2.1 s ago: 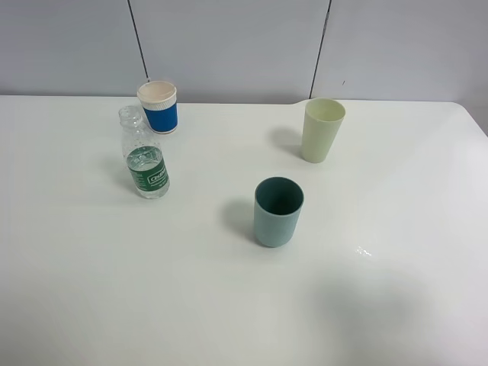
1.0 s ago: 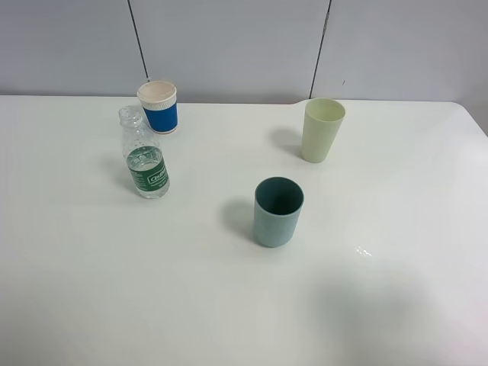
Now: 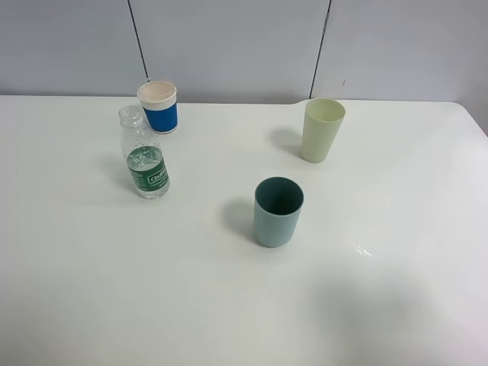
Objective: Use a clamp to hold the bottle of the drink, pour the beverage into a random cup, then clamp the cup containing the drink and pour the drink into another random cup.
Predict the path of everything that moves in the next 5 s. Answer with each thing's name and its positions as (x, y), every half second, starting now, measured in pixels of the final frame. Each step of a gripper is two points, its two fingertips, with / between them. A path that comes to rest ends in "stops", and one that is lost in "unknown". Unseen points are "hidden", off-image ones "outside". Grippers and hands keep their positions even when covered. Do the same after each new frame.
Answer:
left gripper: outside outside outside outside outside (118, 215)/(72, 194) (128, 210)/(80, 189) (144, 201)/(92, 181) (164, 186)/(113, 168) (178, 172)/(128, 157) (178, 163)/(135, 149)

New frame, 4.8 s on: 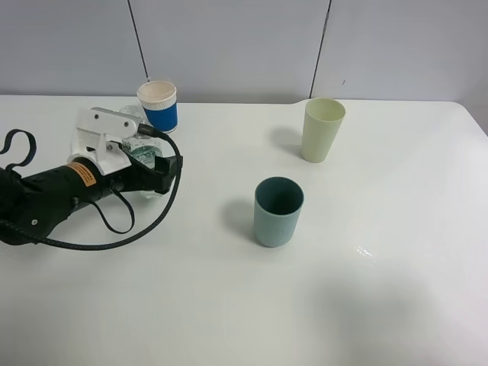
clear bottle with green label: (145, 155) (147, 156) (132, 152) (138, 136) hidden hidden hidden hidden hidden hidden (268, 75)
left gripper: (181, 161)/(133, 146) (170, 166)/(139, 155) (153, 161)/(126, 151) (161, 145)/(130, 136) (174, 132)/(142, 121) (192, 120)/(163, 104) (223, 105)/(201, 82) (238, 104)/(222, 77) (250, 99)/(238, 69) (256, 96)/(248, 63) (261, 93)/(256, 60)

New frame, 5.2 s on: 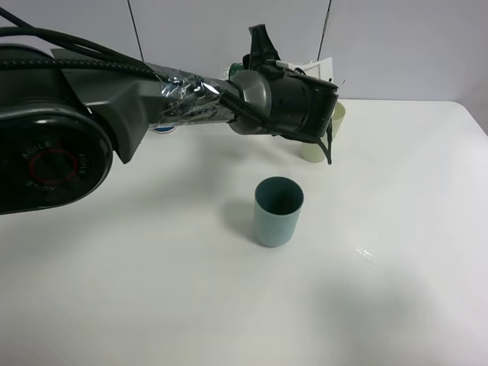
clear bottle with green label: (268, 75) (272, 67) (276, 58) (280, 49) (276, 46) (269, 42) (269, 38) (271, 32) (272, 31) (273, 31) (278, 25)
left gripper: (265, 91)/(262, 58) (264, 82)/(265, 48) (266, 72)/(270, 39) (268, 62)/(274, 30) (263, 59)/(270, 26) (256, 55)/(263, 21) (254, 50)/(264, 17) (256, 42)/(269, 10) (256, 40)/(270, 8) (257, 39)/(273, 7) (262, 32)/(280, 3)

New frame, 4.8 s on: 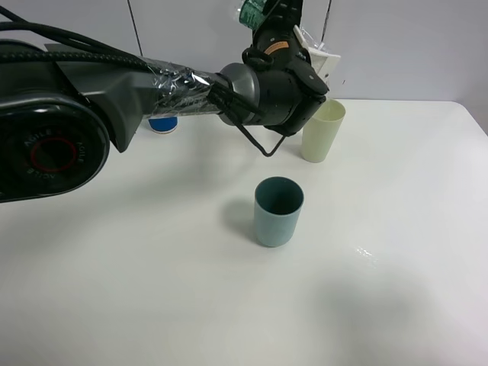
clear bottle with green label: (277, 27) (280, 20) (280, 25) (279, 28) (279, 20) hidden (131, 27) (93, 79) (106, 131) (116, 136) (122, 140)
left gripper: (261, 34)/(278, 4) (264, 26)/(283, 1) (264, 31)/(284, 4) (263, 35)/(282, 6) (264, 30)/(278, 0) outside (154, 46)/(122, 32) (122, 91)/(86, 85) (124, 137)/(93, 131) (140, 148)/(107, 141) (146, 151)/(110, 143)

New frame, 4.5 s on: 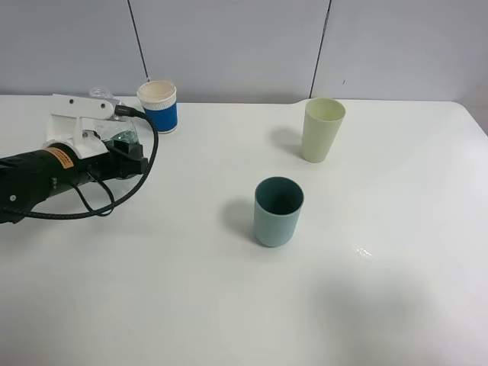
clear bottle with green label: (117, 136) (122, 140) (127, 145) (132, 150) stops
left gripper: (140, 149)/(108, 141) (146, 151)/(110, 143) (151, 153)/(112, 144) (157, 155)/(114, 146) (128, 151)/(66, 141) (83, 132)/(20, 118) (29, 109)/(0, 101) outside outside outside outside

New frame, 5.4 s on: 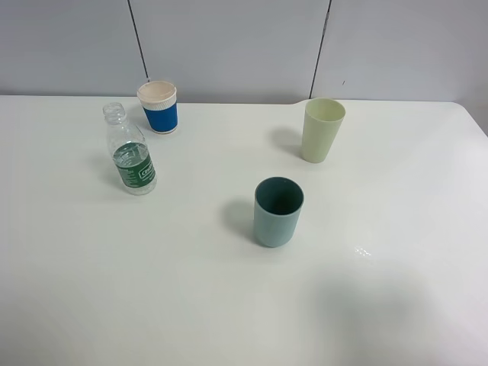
right gripper: outside outside outside outside outside outside (435, 95)/(474, 82) (370, 118)/(425, 100) (341, 135)/(391, 114) (320, 136)/(368, 117) (312, 142)/(357, 125)

